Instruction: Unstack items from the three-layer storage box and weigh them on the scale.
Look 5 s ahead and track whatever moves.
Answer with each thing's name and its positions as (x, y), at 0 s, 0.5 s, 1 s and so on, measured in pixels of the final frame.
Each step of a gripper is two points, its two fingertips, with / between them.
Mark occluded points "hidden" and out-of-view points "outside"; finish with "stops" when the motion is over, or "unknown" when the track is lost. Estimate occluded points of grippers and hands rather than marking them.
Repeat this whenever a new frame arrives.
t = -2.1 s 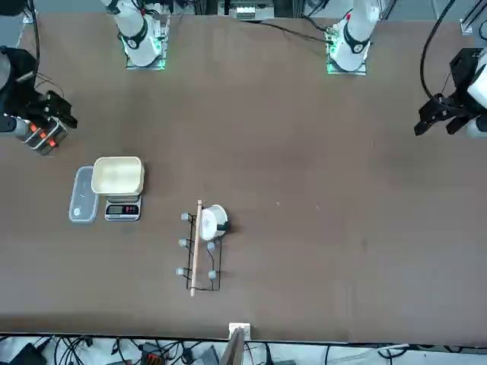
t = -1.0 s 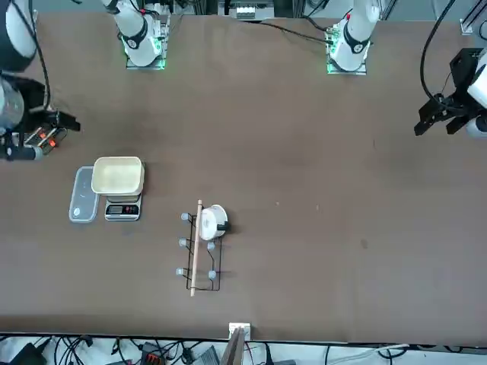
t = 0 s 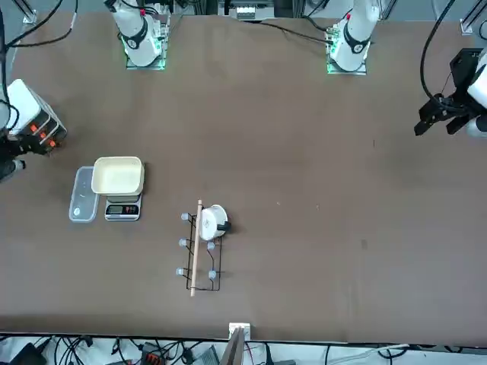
translucent middle drawer with orange handle: (37, 125) (37, 125) (37, 125) (37, 125) (37, 125) (37, 125) (37, 125) (37, 125) (37, 127) (40, 132) (42, 137)
left gripper: (46, 154)/(48, 148) (36, 138)/(44, 130) (38, 136)/(47, 128) (40, 138)/(48, 130) (40, 138)/(48, 131) (40, 138)/(48, 131) (41, 137)/(46, 132) (42, 136)/(46, 133) (43, 138)/(47, 135) (46, 143)/(50, 140) (48, 149)/(53, 145)

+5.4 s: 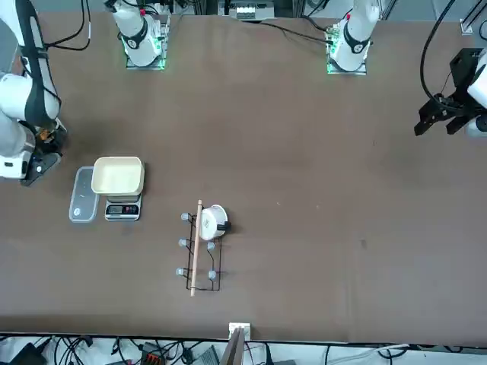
brown fried chicken piece: (44, 137) (43, 138) (43, 138) (43, 138) (43, 138) (43, 138) (42, 137) (51, 141) (75, 154) (98, 168) (116, 178)
left gripper: (50, 153)/(55, 149) (40, 144)/(49, 135) (31, 132)/(41, 125) (38, 139)/(49, 132) (42, 141)/(51, 134) (44, 141)/(51, 135) (40, 138)/(46, 132) (52, 145)/(57, 140) (74, 158)/(78, 152) (97, 171)/(99, 163) (109, 177)/(110, 168)

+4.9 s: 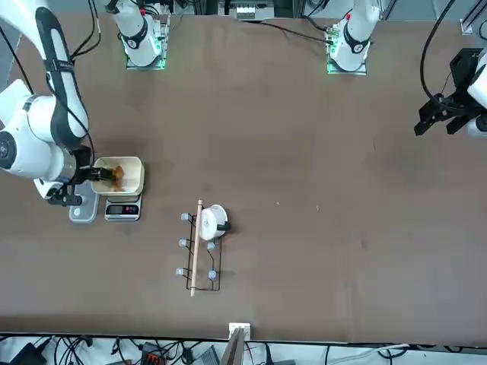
translucent middle drawer with orange handle: hidden hidden (44, 141) (44, 141) (44, 139) (40, 133) (37, 127) stops
left gripper: (113, 180)/(114, 172) (97, 169)/(96, 158) (66, 156)/(71, 150) (61, 150)/(65, 146) (55, 145)/(59, 141) (49, 140)/(53, 136) (44, 135)/(49, 132) (42, 134)/(48, 130) (42, 136)/(49, 131) (45, 139)/(52, 134) (47, 143)/(55, 137)

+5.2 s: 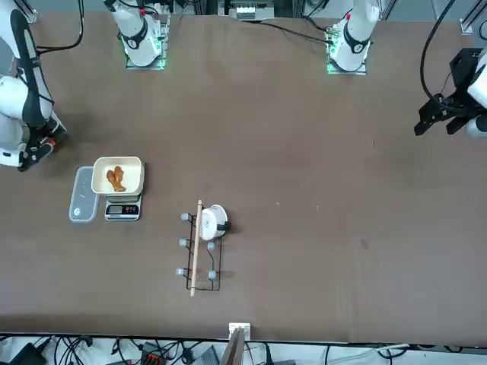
translucent bottom drawer with orange handle: (45, 132) (45, 132) (45, 132) (45, 132) (45, 132) (46, 135) (47, 138) (48, 141) (50, 144) stops
left gripper: (49, 144)/(57, 138) (48, 144)/(56, 139) (49, 144)/(56, 139) (50, 144)/(56, 140) (51, 144)/(55, 140) (52, 146)/(56, 143) (54, 149)/(57, 146) (55, 153)/(59, 150) (57, 157)/(61, 152) (58, 160)/(64, 154) (59, 156)/(66, 144)

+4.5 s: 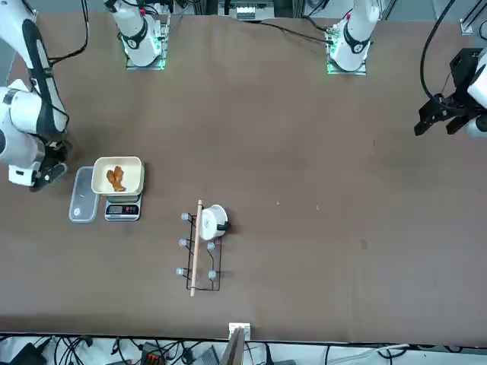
small cream-white pastry: hidden hidden (52, 149) (52, 149) (52, 149) (52, 149) (52, 149) (49, 150) (45, 149) (56, 152) (80, 165)
left gripper: (58, 160)/(64, 154) (59, 156)/(66, 144) (45, 144)/(54, 136) (46, 144)/(56, 136) (49, 148)/(59, 140) (50, 151)/(61, 144) (51, 152)/(60, 144) (49, 152)/(57, 145) (45, 150)/(53, 143) (57, 152)/(65, 145) (83, 164)/(89, 157)

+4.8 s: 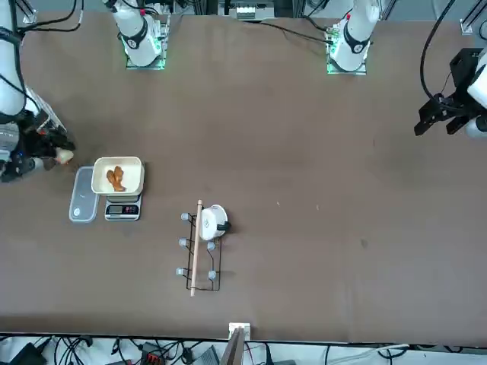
translucent bottom drawer with orange handle: (51, 148) hidden hidden (51, 148) (51, 148) (51, 148) (50, 145) (48, 140) (46, 134) stops
small cream-white pastry: (64, 155) (96, 174) (110, 183) (106, 186) stops
left gripper: (66, 155)/(74, 148) (100, 173)/(105, 166) (105, 176)/(109, 168) (87, 167)/(91, 159) (62, 154)/(69, 145) (65, 156)/(71, 151) (62, 152)/(67, 148) (58, 148)/(62, 144) (54, 143)/(58, 139) (53, 141)/(58, 138) (59, 144)/(63, 141)

